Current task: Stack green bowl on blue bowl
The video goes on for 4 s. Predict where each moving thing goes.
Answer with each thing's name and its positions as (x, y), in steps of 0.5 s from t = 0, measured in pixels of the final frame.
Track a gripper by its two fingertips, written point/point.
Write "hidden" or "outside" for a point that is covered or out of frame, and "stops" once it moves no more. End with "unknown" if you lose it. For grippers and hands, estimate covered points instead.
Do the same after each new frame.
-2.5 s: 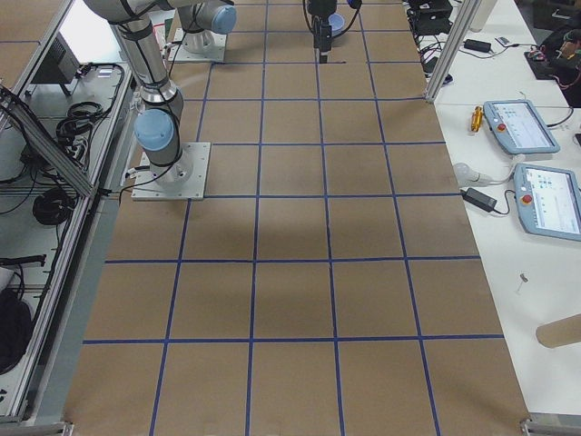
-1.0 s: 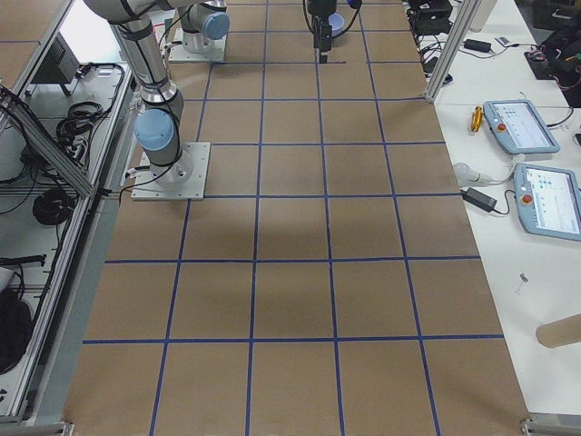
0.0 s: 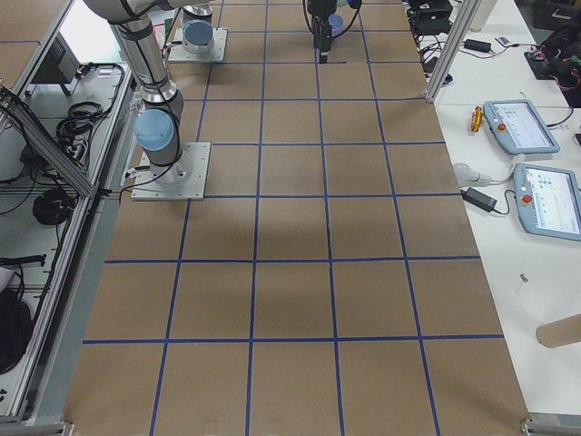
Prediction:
robot's left gripper: outside (315, 7)/(314, 7) (312, 15)/(311, 15) (315, 15)/(308, 18) outside/(306, 7) outside outside outside outside

